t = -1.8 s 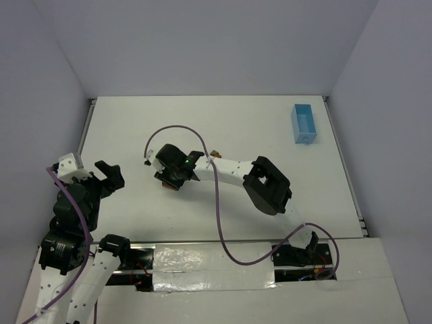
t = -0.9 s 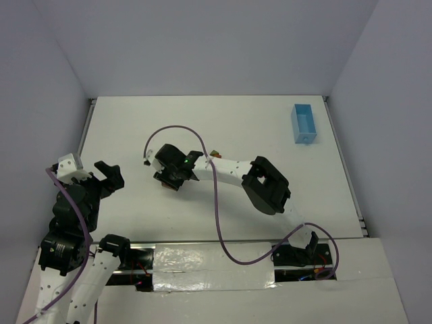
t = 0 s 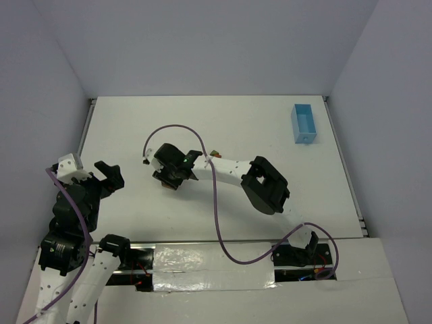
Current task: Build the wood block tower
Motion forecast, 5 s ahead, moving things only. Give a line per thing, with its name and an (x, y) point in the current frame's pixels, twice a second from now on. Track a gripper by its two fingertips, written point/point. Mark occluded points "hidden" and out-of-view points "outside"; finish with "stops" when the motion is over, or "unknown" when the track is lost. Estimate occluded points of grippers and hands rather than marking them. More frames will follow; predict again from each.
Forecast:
right gripper: (161, 180)/(175, 189) (158, 179)/(175, 190) (161, 177)/(180, 192) (196, 168)/(213, 173) (216, 169)/(227, 168) (216, 173)/(225, 172) (216, 173)/(225, 171) (218, 173)/(226, 171) (220, 171)/(228, 169) (184, 179)/(189, 183) (170, 178)/(176, 185)

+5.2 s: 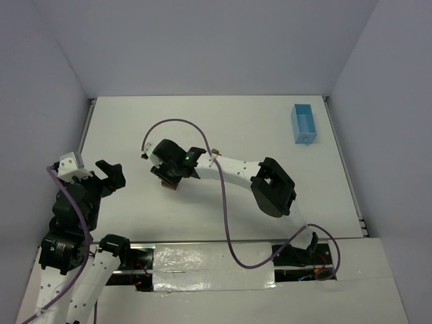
right gripper: (167, 178)/(173, 184) (167, 178)/(173, 185) (168, 179)/(174, 187) (169, 178)/(175, 186) (169, 178)/(175, 186) (169, 178)/(175, 184) (168, 177)/(174, 184) (165, 177)/(174, 185) (156, 178)/(173, 192) (190, 155)/(219, 158) (206, 158)/(220, 159)

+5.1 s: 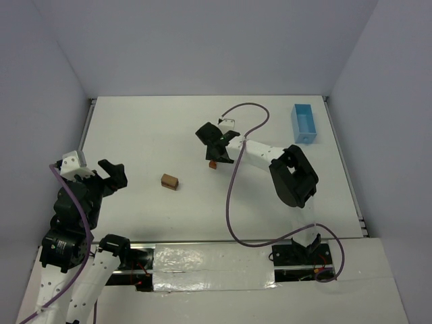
orange arch block: (215, 161) (212, 160) (212, 160) (214, 162) (219, 168) (191, 179) (185, 185) (183, 188) (181, 192) (179, 194) (176, 192)
left gripper: (102, 161)/(122, 165) (102, 161)/(122, 165) (102, 161)/(122, 165) (104, 160)/(124, 165) (109, 159)/(129, 165) (169, 169)/(172, 172) (177, 175)/(178, 177) (179, 178)/(180, 181) (180, 181)/(181, 184) (178, 181)/(179, 184) (175, 180)/(176, 184)
right gripper: (208, 159)/(219, 161) (206, 159)/(217, 161) (204, 157)/(216, 160) (206, 161)/(218, 163) (214, 171)/(224, 173) (190, 180)/(188, 185) (186, 184)/(183, 190) (185, 187)/(182, 194) (184, 190)/(180, 198) (183, 192)/(180, 201) (183, 184)/(178, 200)

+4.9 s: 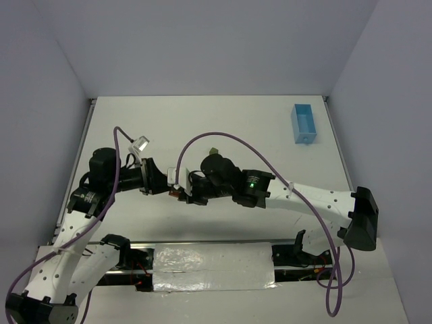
orange arch block: (176, 193) (177, 186) (173, 177) (169, 171) (167, 168) (166, 166) (169, 165) (176, 172) (180, 179) (176, 181) (172, 182)
left gripper: (174, 180)/(175, 184) (177, 180)/(177, 184) (168, 167)/(166, 172) (163, 163)/(161, 170) (161, 162)/(158, 169) (160, 160)/(157, 168) (160, 156)/(159, 162) (162, 155)/(167, 167) (166, 162)/(175, 187) (168, 167)/(174, 189) (171, 171)/(174, 192)
right gripper: (181, 190)/(178, 200) (192, 157)/(176, 200) (194, 168)/(175, 181) (173, 163)/(161, 175) (168, 162)/(157, 175) (167, 161)/(157, 173) (170, 161)/(160, 171) (177, 167)/(171, 175) (182, 176)/(179, 182) (179, 178)/(176, 184) (176, 179)/(174, 185)

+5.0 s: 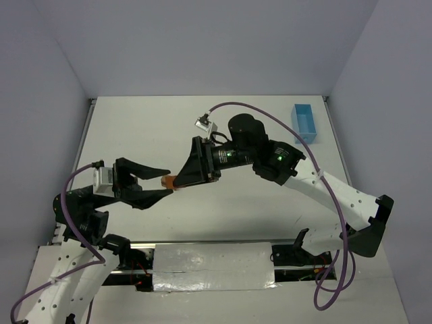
orange arch block: (172, 182) (171, 181) (169, 180) (169, 175) (165, 169) (166, 162) (173, 167) stops
left gripper: (171, 171)/(173, 192) (171, 175)/(173, 190) (168, 173)/(171, 189) (167, 169)/(171, 184) (162, 163)/(166, 177) (161, 156)/(166, 166) (168, 160)/(171, 167) (167, 161)/(171, 169) (167, 162)/(170, 171) (166, 163)/(170, 172) (158, 164)/(163, 172)
right gripper: (175, 180)/(173, 186) (173, 179)/(171, 185) (172, 178)/(170, 183) (175, 174)/(173, 180) (188, 174)/(187, 187) (202, 166)/(201, 193) (181, 161)/(181, 185) (176, 161)/(175, 181) (175, 161)/(174, 177) stops

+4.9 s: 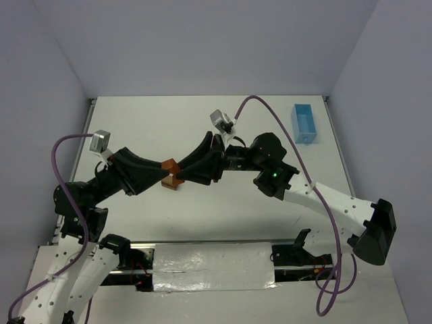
orange arch block: (173, 171) (173, 167) (174, 162) (169, 171) (166, 173) (167, 175) stops
left gripper: (166, 163)/(169, 173) (133, 164)/(145, 171) (100, 165)/(120, 169) (105, 161)/(124, 167) (109, 160)/(129, 166) (110, 160)/(130, 166) stops
right gripper: (176, 164)/(176, 177) (174, 161)/(178, 173) (171, 158)/(180, 168) (165, 167)/(173, 176) (163, 170)/(170, 177) (163, 171)/(169, 179) stops

